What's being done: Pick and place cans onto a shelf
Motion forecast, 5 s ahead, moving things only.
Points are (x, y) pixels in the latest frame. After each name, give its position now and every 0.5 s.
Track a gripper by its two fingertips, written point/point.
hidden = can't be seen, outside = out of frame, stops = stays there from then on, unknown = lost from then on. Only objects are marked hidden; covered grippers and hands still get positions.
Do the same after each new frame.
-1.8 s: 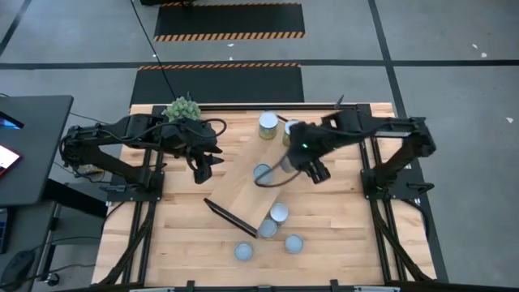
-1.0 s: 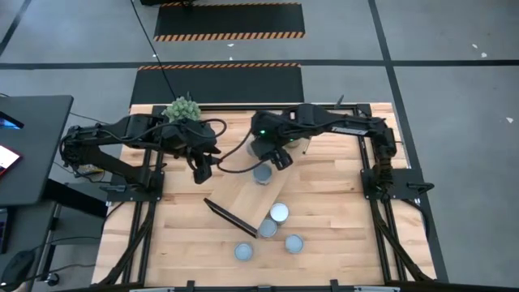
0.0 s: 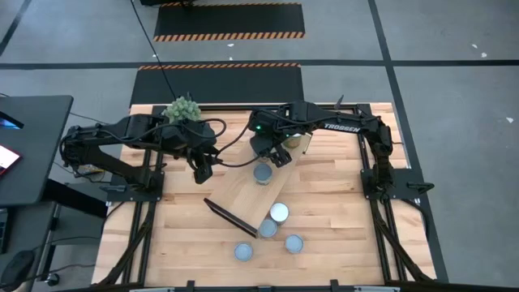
robot's right gripper: (266, 157)/(256, 136) (263, 147)/(252, 126) (261, 143)/(251, 122) (268, 163)/(265, 136) (290, 221)/(287, 194) (290, 233)/(288, 209) (288, 225)/(290, 203) (282, 220)/(282, 199) (279, 218)/(277, 197) (274, 220)/(274, 199) (272, 222)/(270, 201)

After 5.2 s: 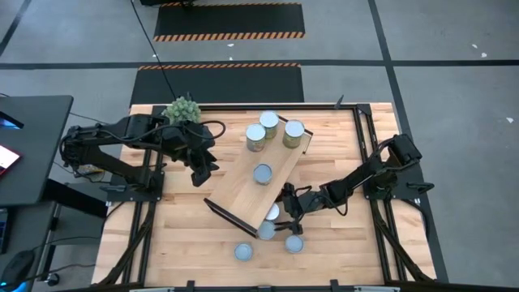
tall tin can: (271, 213) (271, 213) (276, 213) (283, 200) (291, 182) (294, 166) (285, 157) (285, 155) (284, 154) (281, 155) (278, 154)
robot's right gripper: (273, 223)/(270, 203) (272, 221)/(270, 204) (278, 220)/(276, 205) (295, 214)/(291, 198) (305, 199)/(302, 182) (295, 173)/(296, 156) (285, 167)/(288, 150) (290, 167)/(295, 148) (291, 172)/(296, 153) (283, 186)/(285, 167) (281, 179)/(286, 161)

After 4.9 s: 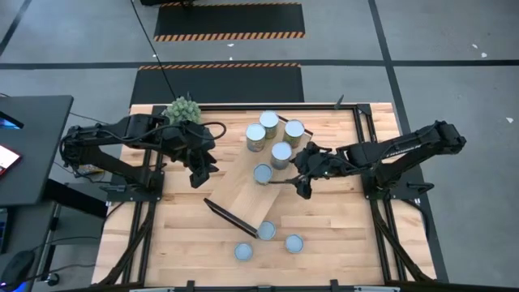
tall tin can: (281, 155) (270, 151) (270, 151) (270, 152) (270, 152) (271, 151) (272, 150) (275, 150) (277, 149) stops
robot's left gripper: (217, 163)/(218, 170) (217, 162)/(219, 170) (220, 162)/(222, 170) (223, 168)/(225, 176) (223, 170)/(224, 178) (223, 170)/(224, 178) (223, 170)/(224, 178) (223, 169)/(224, 177) (223, 169)/(224, 177) (224, 166)/(225, 174) (226, 166)/(228, 178)
robot's right gripper: (285, 180)/(290, 161) (285, 177)/(286, 155) (281, 166)/(277, 145) (275, 159)/(270, 138) (271, 158)/(268, 136) (269, 158)/(268, 136) (267, 154)/(270, 136) (272, 157)/(278, 139) (273, 155)/(281, 138) stops

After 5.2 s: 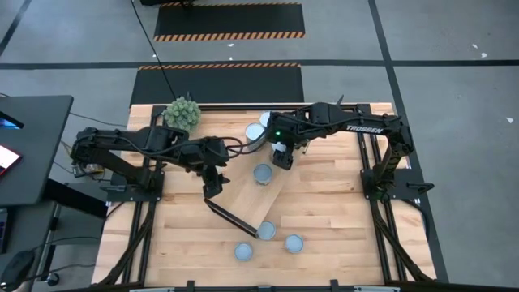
robot's left gripper: (227, 166)/(230, 181) (227, 165)/(230, 182) (231, 164)/(234, 182) (247, 169)/(250, 187) (252, 166)/(257, 182) (259, 167)/(262, 179) (261, 166)/(265, 177) (258, 175)/(258, 187) (240, 179)/(240, 192) (233, 180)/(233, 193) (229, 175)/(230, 187)
robot's right gripper: (276, 156)/(283, 138) (276, 159)/(283, 141) (275, 154)/(283, 136) (287, 151)/(295, 132) (298, 151)/(306, 131) (298, 153)/(307, 134) (297, 158)/(305, 137) (293, 185)/(296, 163) (285, 236)/(280, 213) (275, 202)/(281, 183) (263, 187)/(270, 170)

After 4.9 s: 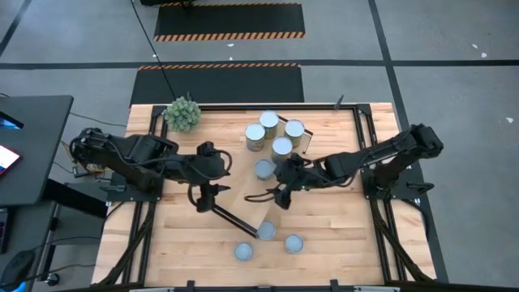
short tin can: (264, 170) (256, 168) (256, 168) (246, 165) (245, 165) (246, 165) (246, 161) hidden hidden hidden hidden
robot's left gripper: (229, 175)/(230, 188) (229, 173)/(230, 186) (231, 167)/(232, 180) (228, 169)/(228, 182) (229, 173)/(228, 186) (238, 170)/(236, 182) (246, 160)/(244, 172) (246, 161)/(243, 173) (249, 158)/(245, 168) (246, 164)/(244, 176) (244, 171)/(242, 182)
robot's right gripper: (267, 189)/(274, 172) (266, 194)/(271, 176) (260, 193)/(266, 174) (250, 189)/(258, 171) (252, 186)/(259, 167) (273, 187)/(280, 167) (283, 170)/(291, 149) (285, 172)/(292, 151) (284, 171)/(291, 151) (287, 191)/(291, 170) (297, 220)/(301, 200)

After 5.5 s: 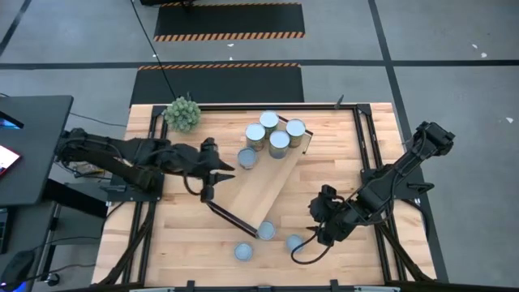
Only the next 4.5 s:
robot's left gripper: (235, 170)/(235, 177) (221, 163)/(221, 168) (209, 158)/(209, 162) (203, 157)/(202, 160) stops
robot's right gripper: (306, 228)/(309, 208) (308, 234)/(309, 214) (293, 239)/(295, 218) (298, 237)/(302, 216) (288, 237)/(290, 214) (286, 239)/(286, 216) (279, 235)/(277, 212) (275, 239)/(272, 216) (271, 240)/(268, 217) (266, 243)/(263, 221)

